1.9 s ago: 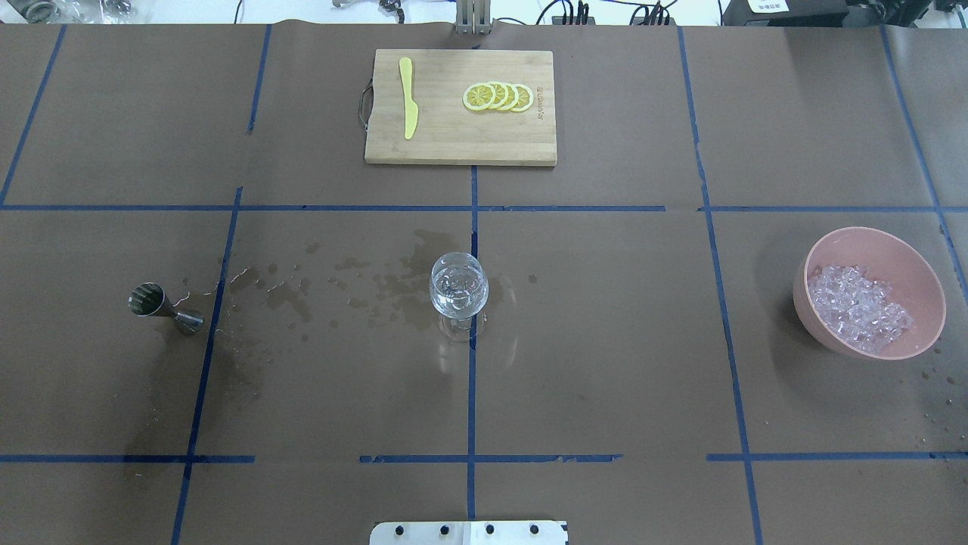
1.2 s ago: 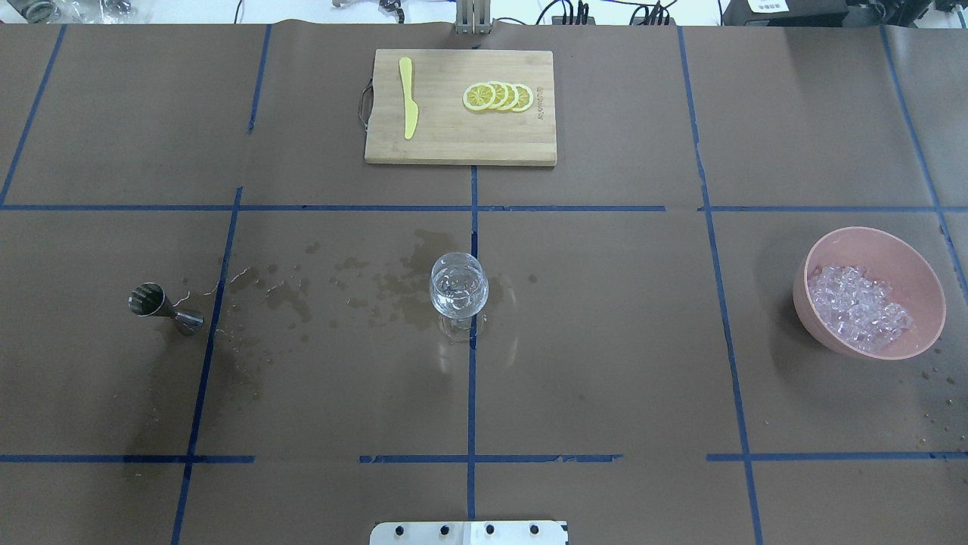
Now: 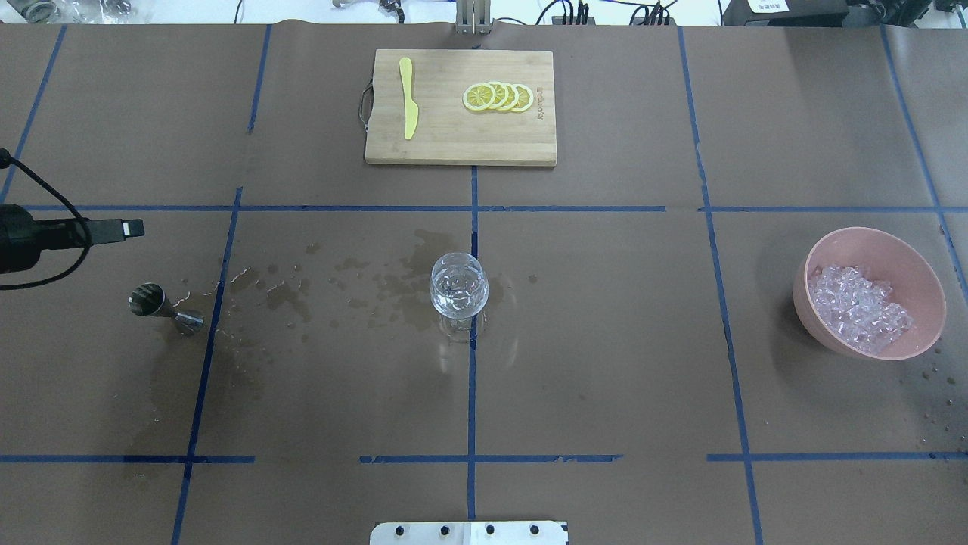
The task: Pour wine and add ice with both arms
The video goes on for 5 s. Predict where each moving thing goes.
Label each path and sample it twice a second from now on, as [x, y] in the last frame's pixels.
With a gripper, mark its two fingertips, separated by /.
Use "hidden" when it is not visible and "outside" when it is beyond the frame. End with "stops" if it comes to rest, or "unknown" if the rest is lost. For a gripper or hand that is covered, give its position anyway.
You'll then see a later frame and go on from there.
robot's left gripper: [88, 229]/[135, 229] [98, 267]/[152, 269] [110, 301]/[167, 305] [108, 320]/[165, 322] [119, 321]/[175, 323] [122, 316]/[179, 318] [138, 317]/[192, 319] [151, 316]/[194, 317] [158, 314]/[188, 315] [153, 310]/[183, 311] [150, 307]/[179, 307]

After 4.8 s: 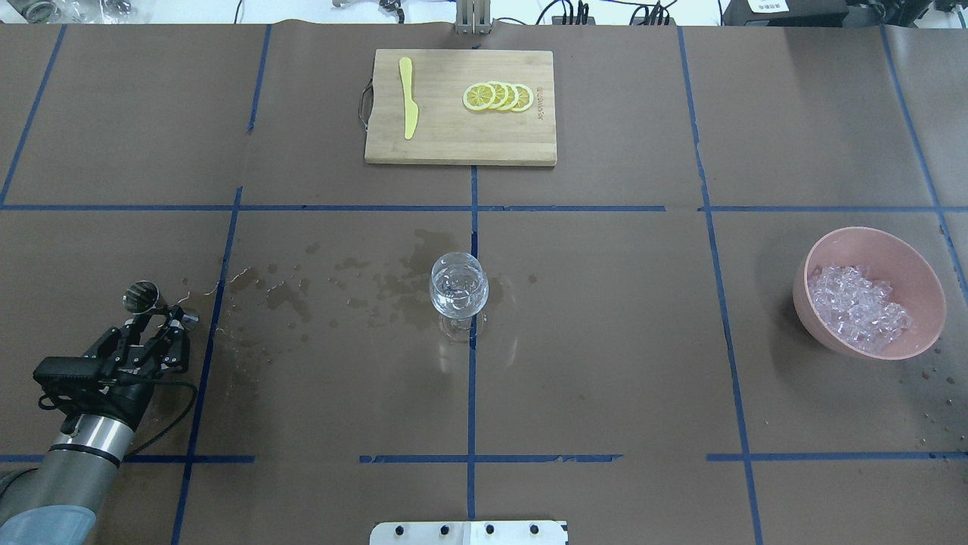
steel jigger: [159, 306] [159, 306] [157, 306] [158, 303] [164, 296] [185, 286] [225, 278] [275, 271] [326, 264] [362, 262] [378, 258]
robot's left gripper: [151, 307]/[180, 308] [150, 306]/[179, 307] [159, 305]/[177, 306] [161, 303]/[175, 304] [169, 294]/[183, 295] [190, 284]/[204, 286] [238, 273]/[253, 277] [296, 265]/[310, 269] [332, 260]/[347, 265] [356, 258]/[372, 264] [370, 255]/[385, 262]

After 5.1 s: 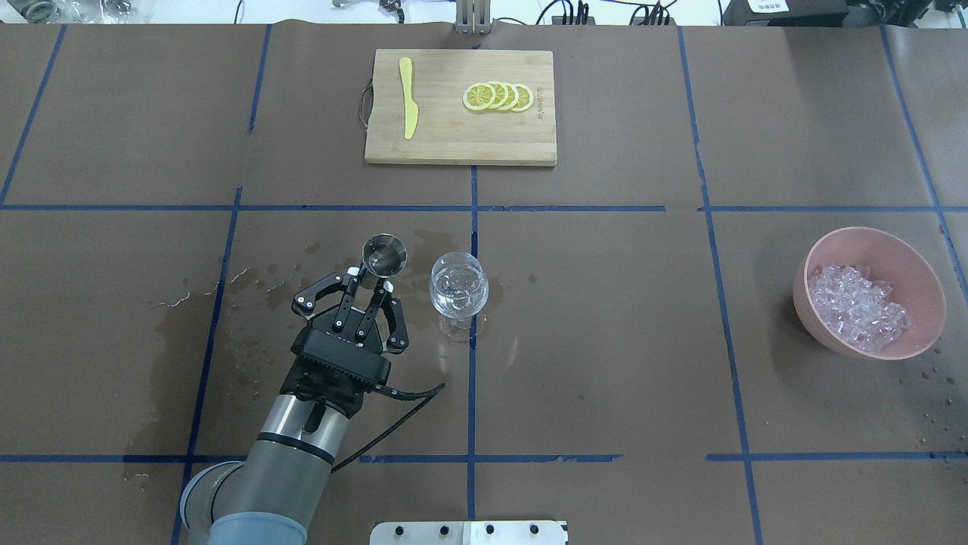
steel jigger: [381, 257] [393, 255] [400, 244] [408, 245] [410, 246] [412, 246] [411, 245] [406, 242] [401, 240] stops
robot's left gripper: [371, 255]/[386, 262] [383, 247]/[397, 255] [385, 236]/[398, 245] [395, 236]/[406, 245] [401, 235]/[411, 245] [401, 233]/[409, 243] [401, 233]/[408, 243] [396, 228]/[402, 238] [393, 224]/[396, 234] stops

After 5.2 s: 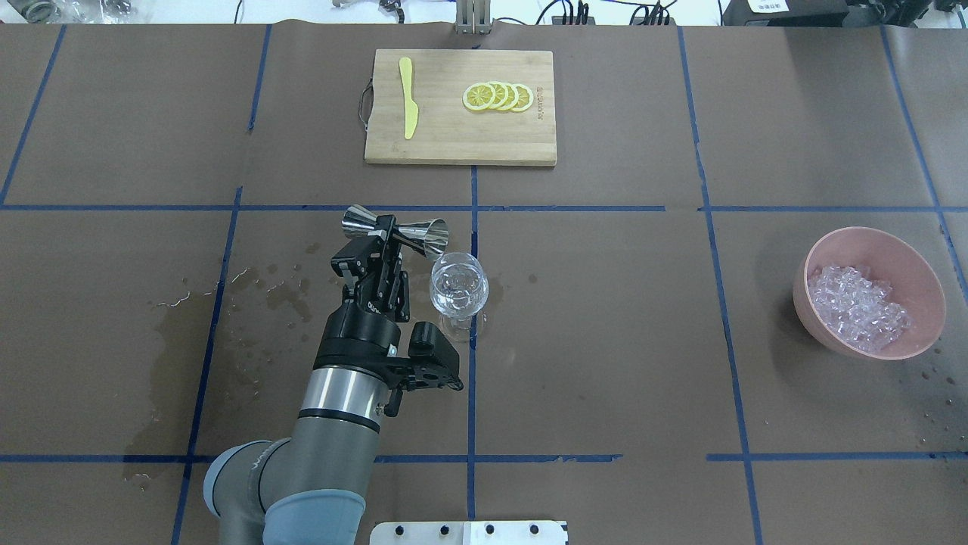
steel jigger: [396, 232] [352, 231] [308, 230] [212, 249] [182, 264] [165, 278] [162, 280] [161, 280] [160, 280] [139, 287] [133, 295]
clear ice cube: [852, 295] [852, 295] [852, 295] [852, 295] [852, 295] [852, 295] [852, 295] [852, 296] [854, 298] [850, 283] [817, 222]
robot's left gripper: [385, 214]/[393, 224] [349, 205]/[363, 214] [292, 221]/[309, 227] [224, 244]/[239, 249] [192, 260]/[205, 263] [173, 276]/[185, 279] [171, 277]/[183, 280] [171, 277]/[183, 280] [170, 277]/[182, 280] [149, 283]/[161, 285] [142, 294]/[154, 295]
robot's right gripper: outside outside outside [925, 209]/outside [865, 240]/[921, 231] [852, 288]/[907, 283] [843, 305]/[895, 304] [829, 293]/[876, 292] [846, 298]/[860, 297] [841, 285]/[855, 285] [812, 225]/[827, 226]

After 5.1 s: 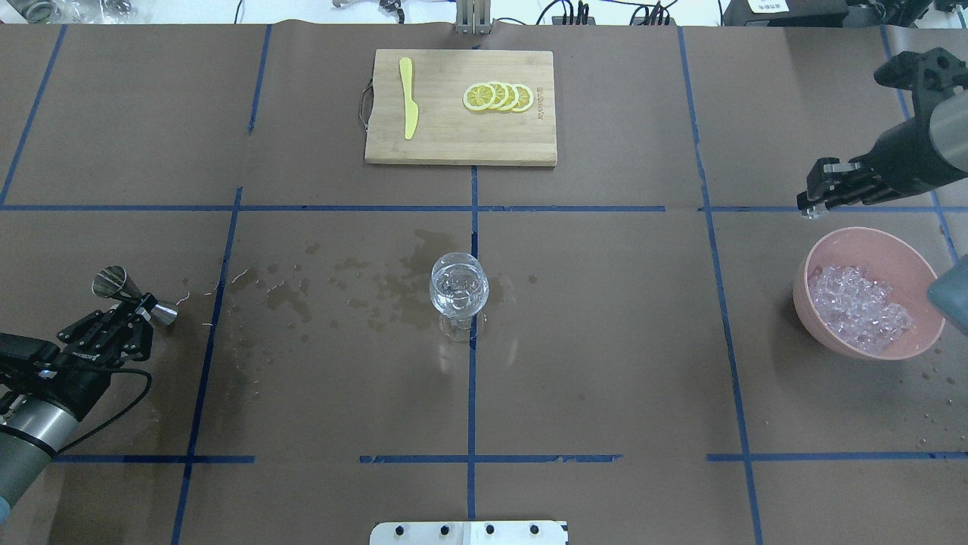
steel jigger: [132, 297] [121, 298] [115, 300] stops
clear ice cube: [811, 210] [742, 186] [679, 180] [624, 182] [575, 190] [513, 218] [465, 246] [447, 265] [451, 277] [457, 285] [458, 288]
robot's left gripper: [141, 294]/[152, 296] [125, 295]/[137, 297] [122, 297]/[134, 299] [120, 299]/[132, 301] [99, 300]/[144, 309] [75, 314]/[128, 326] [61, 336]/[112, 355] [38, 351]/[87, 376] [37, 351]/[85, 380] [33, 351]/[80, 384] outside/[22, 361]
robot's right gripper: [799, 212]/[815, 213] [729, 178]/[746, 182] [663, 171]/[680, 176] [614, 175]/[631, 182] [566, 182]/[584, 190] [507, 212]/[526, 221] [453, 240]/[471, 248] [433, 253]/[451, 261] [444, 263]/[461, 270] [438, 258]/[483, 278] [494, 246]/[562, 274]

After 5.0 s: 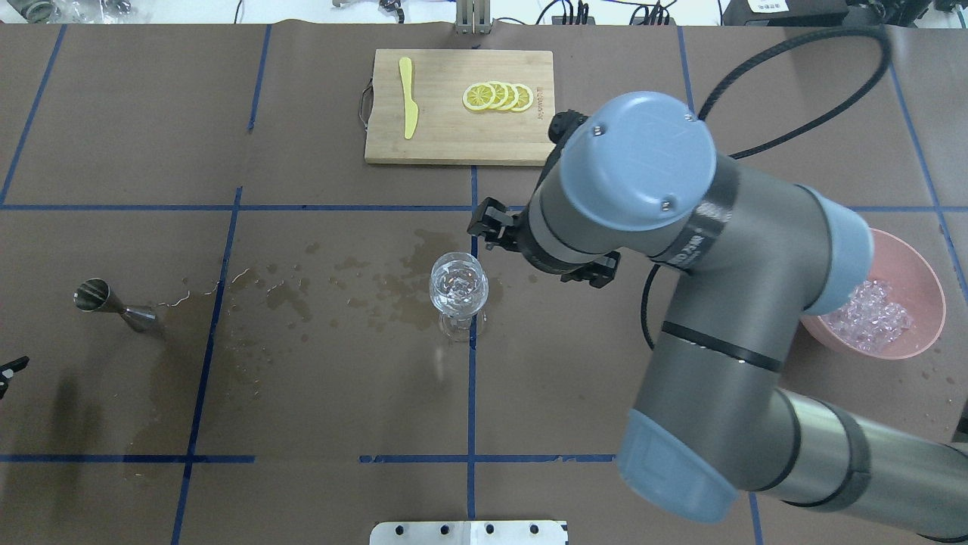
robot's left gripper: outside/[28, 363] outside outside outside outside outside outside outside outside outside outside
robot's right gripper: [482, 249]/[550, 278] [618, 227]/[689, 243] [737, 194]/[810, 198] [832, 183]/[907, 179] [950, 201]/outside outside outside outside outside stops

